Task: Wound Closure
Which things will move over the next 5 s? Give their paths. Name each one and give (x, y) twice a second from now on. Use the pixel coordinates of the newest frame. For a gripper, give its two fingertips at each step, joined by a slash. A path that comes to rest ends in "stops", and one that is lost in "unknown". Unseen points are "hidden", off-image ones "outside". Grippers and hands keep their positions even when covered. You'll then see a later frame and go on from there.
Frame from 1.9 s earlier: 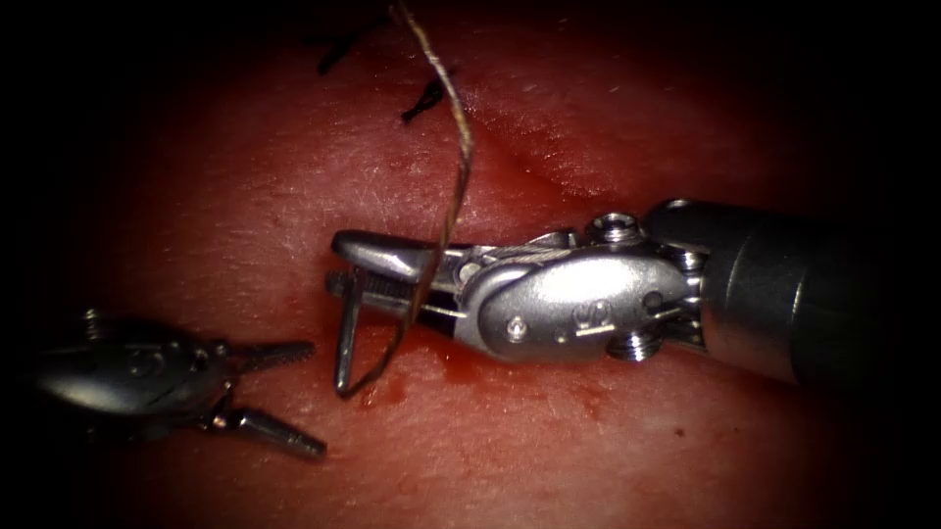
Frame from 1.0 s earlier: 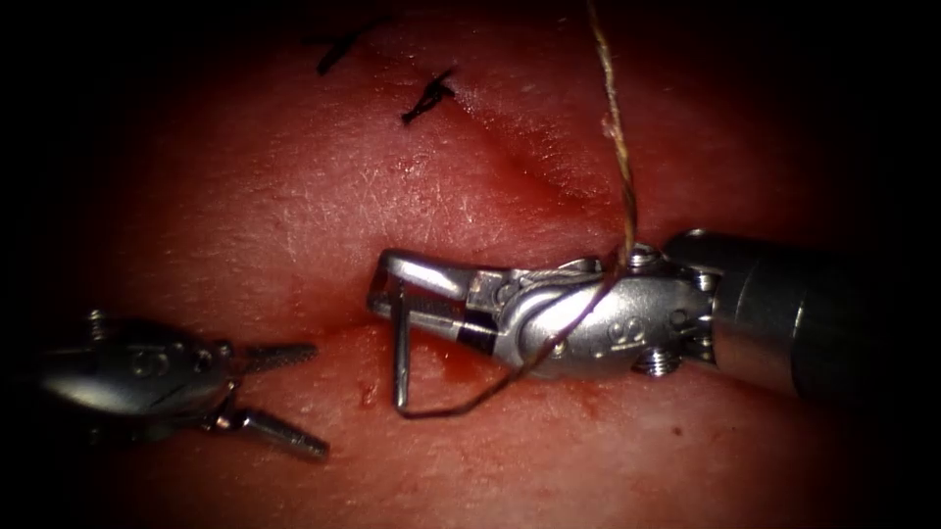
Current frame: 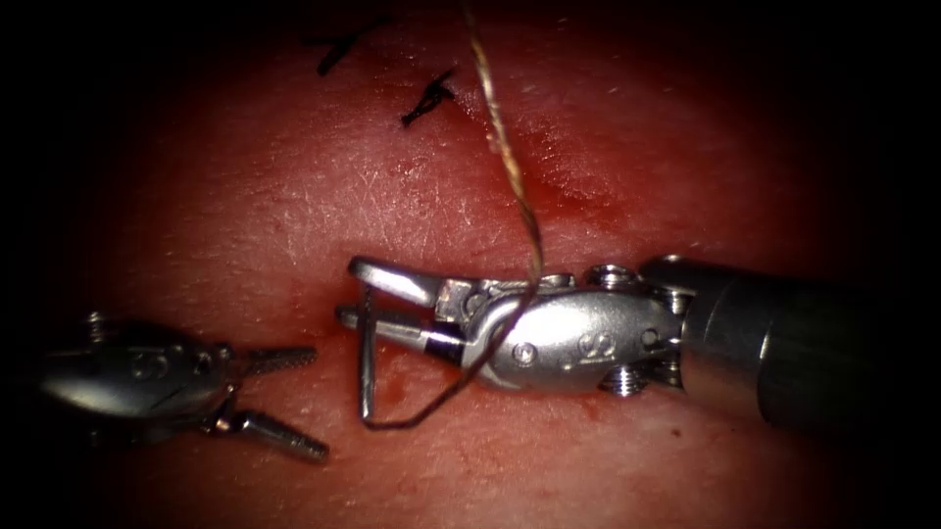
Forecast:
curved metal suture needle: (368, 350) (370, 326) (371, 326) (355, 351) (341, 372) (365, 364) (365, 346) (366, 339) (366, 336) (365, 335) (361, 329)
brown suture thread: (535, 242) (558, 224) (562, 236) (489, 254) (361, 269) (478, 288) (479, 297) (491, 296) (493, 293) (498, 286) (508, 260)
right gripper: (351, 266)/(338, 314) (360, 243)/(344, 295) (363, 239)/(346, 288) (351, 268)/(338, 312) (353, 317)/(346, 341) (369, 317)/(364, 346) (378, 224)/(363, 320) (340, 193)/(322, 300) (338, 191)/(323, 303) (349, 206)/(348, 312) (332, 216)/(332, 301)

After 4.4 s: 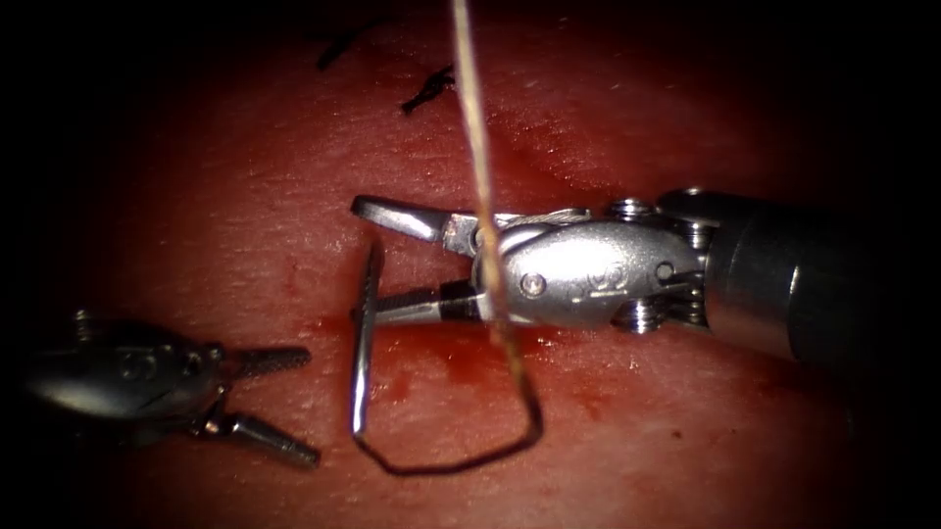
curved metal suture needle: (366, 336) (362, 330) (358, 324) (352, 330) (366, 365) (403, 364) (394, 334) (368, 299) (366, 301) (354, 303) (385, 251)
brown suture thread: (496, 291) (506, 265) (517, 240) (507, 226) (529, 264) (663, 290) (638, 253) (559, 193) (552, 195) (513, 194) (517, 156)
left gripper: (309, 357)/(318, 461) (308, 357)/(317, 462) (308, 357)/(317, 462) (307, 357)/(315, 463) (304, 357)/(312, 464) (304, 356)/(312, 462) (307, 351)/(316, 457) (310, 346)/(319, 451) (322, 342)/(332, 446) (350, 325)/(363, 425) (355, 339)/(369, 439)
right gripper: (353, 204)/(351, 314) (336, 214)/(335, 303) (318, 224)/(319, 292) (301, 244)/(303, 295) (316, 287)/(316, 335) (356, 299)/(353, 342) (365, 255)/(351, 327) (366, 191)/(334, 306) (354, 198)/(331, 288) (324, 228)/(322, 270) (341, 187)/(338, 230)

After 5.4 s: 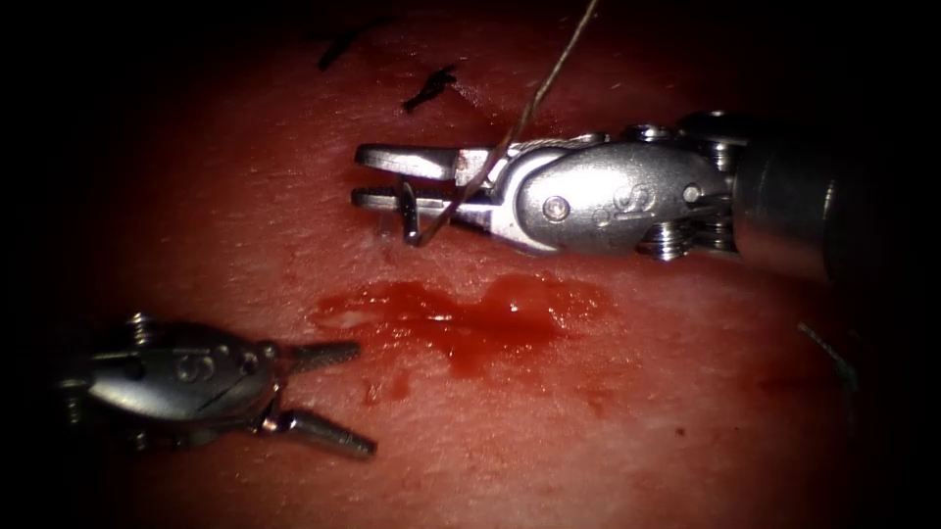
curved metal suture needle: (409, 210) (402, 191) (396, 172) (376, 206) (373, 216) (384, 208) (393, 202) (390, 217) (382, 249) (375, 282) (371, 305)
brown suture thread: (520, 125) (498, 94) (475, 63) (414, 83) (398, 77) (418, 52) (436, 34) (433, 37) (430, 48) (428, 59) (433, 70)
left gripper: (359, 350)/(373, 450) (368, 358)/(382, 460) (378, 366)/(391, 470) (366, 363)/(377, 472) (361, 363)/(371, 474) (371, 371)/(380, 478) (386, 381)/(393, 483) (375, 378)/(380, 481) (353, 371)/(356, 474) (331, 364)/(332, 467) (317, 360)/(316, 463)
right gripper: (356, 154)/(351, 197) (367, 110)/(358, 151) (378, 66)/(365, 104) (337, 110)/(328, 148) (332, 121)/(323, 157) (353, 108)/(343, 138) (367, 101)/(358, 123) (363, 107)/(354, 130) (361, 125)/(348, 158) (358, 142)/(343, 186) (352, 157)/(339, 198)

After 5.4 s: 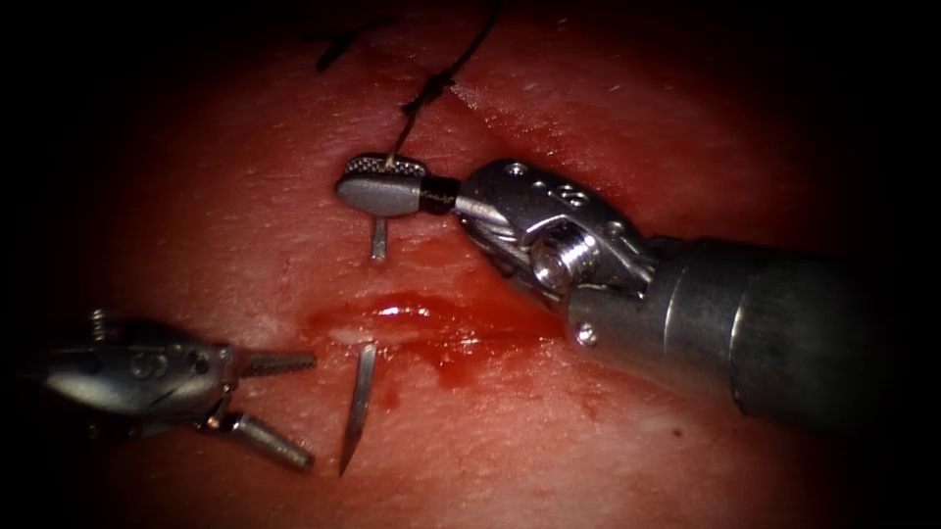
curved metal suture needle: (372, 313) (371, 334) (373, 329) (370, 325) (359, 352) (329, 391) (317, 362) (365, 320) (409, 288) (428, 297) (423, 311)
brown suture thread: (445, 78) (470, 97) (466, 93) (466, 92) (442, 106) (388, 144) (364, 179) (374, 194) (382, 207) (379, 215) (379, 218)
left gripper: (315, 360)/(312, 464) (329, 368)/(315, 476) (363, 397)/(346, 506) (391, 360)/(381, 442) (376, 384)/(374, 422) (355, 423)/(350, 470) (348, 400)/(344, 455) (398, 380)/(396, 428) (444, 368)/(443, 410) (467, 382)/(464, 425) (465, 393)/(460, 433)
right gripper: (344, 166)/(337, 188) (401, 190)/(392, 224) (501, 169)/(490, 235) (495, 181)/(485, 241) (486, 196)/(479, 240) (481, 222)/(476, 248) (474, 250)/(472, 264) (468, 253)/(468, 274) (456, 257)/(456, 284) (419, 262)/(414, 292) (380, 264)/(375, 282)

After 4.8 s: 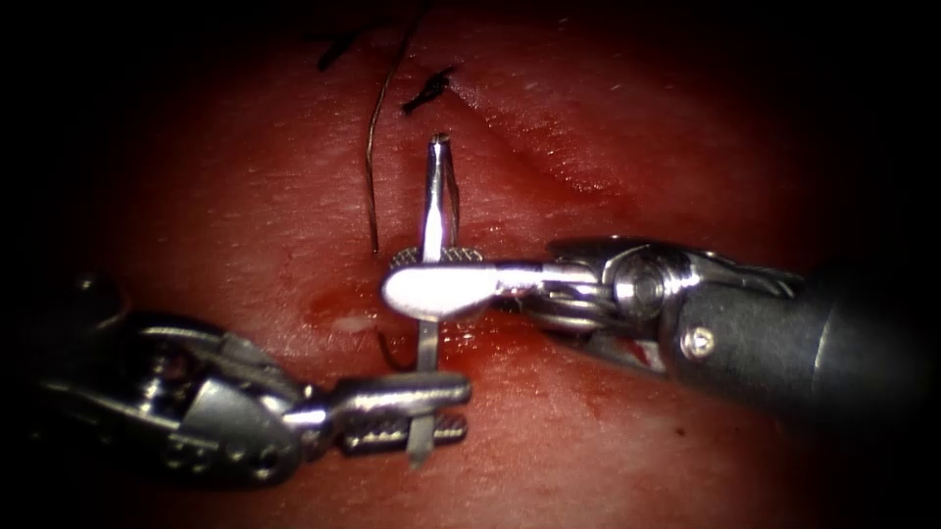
curved metal suture needle: (429, 306) (413, 319) (479, 287) (460, 297) (442, 280) (423, 263) (406, 247) (401, 249) (403, 260) (404, 270) (405, 276)
brown suture thread: (379, 217) (378, 219) (375, 242) (375, 242) (374, 229) (374, 216) (375, 205) (380, 204) (382, 208) (382, 215) (382, 220)
left gripper: (470, 388)/(466, 429) (456, 400)/(450, 439) (326, 344)/(318, 458) (406, 326)/(403, 338) (388, 327)/(384, 337) (370, 327)/(365, 336) (355, 329)/(349, 337) (352, 337)/(342, 351) (343, 340)/(335, 361) (315, 341)/(311, 381) (293, 351)/(291, 409)
right gripper: (390, 264)/(385, 289) (365, 264)/(360, 272) (445, 178)/(444, 197) (426, 181)/(425, 210) (410, 158)/(405, 191) (393, 136)/(386, 171) (374, 115)/(365, 153) (353, 111)/(342, 150) (357, 123)/(344, 164) (367, 141)/(348, 181) (375, 154)/(348, 203)

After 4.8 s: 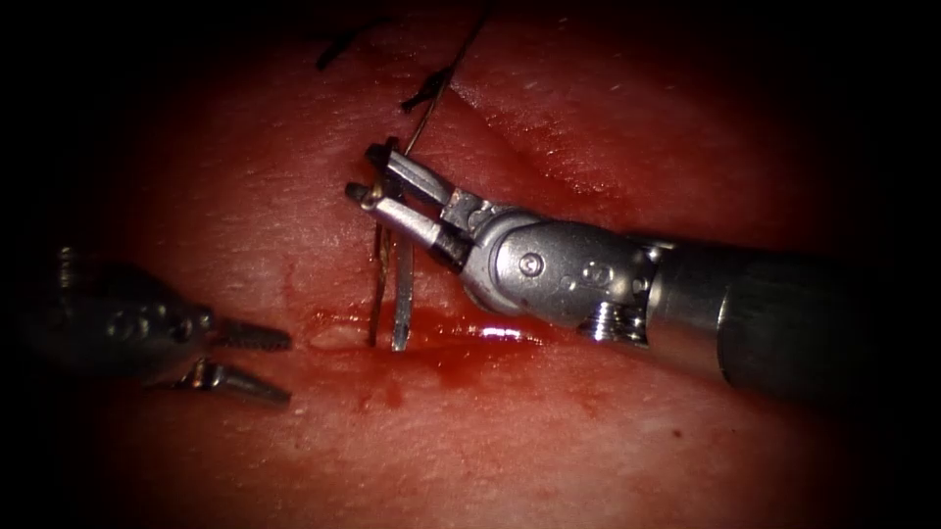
curved metal suture needle: (403, 275) (407, 277) (411, 278) (384, 284) (376, 282) (374, 277) (349, 263) (379, 258) (380, 263) (374, 270) (370, 277)
brown suture thread: (381, 220) (383, 220) (385, 220) (386, 213) (387, 209) (386, 206) (383, 202) (389, 187) (386, 190) (382, 206) (378, 224)
left gripper: (291, 341)/(290, 398) (295, 367)/(293, 424) (298, 392)/(297, 450) (294, 413)/(294, 471) (313, 429)/(314, 486) (341, 448)/(343, 505) (349, 456)/(350, 511) (386, 450)/(385, 501) (372, 453)/(369, 503) (361, 459)/(358, 506) (355, 465)/(351, 508)
right gripper: (369, 151)/(347, 190) (383, 157)/(349, 222) (397, 162)/(351, 254) (373, 209)/(351, 263) (368, 217)/(356, 257) (371, 214)/(361, 251) (340, 201)/(326, 237) (364, 177)/(346, 210) (364, 180)/(346, 208) (356, 211)/(341, 231) (349, 246)/(336, 259)

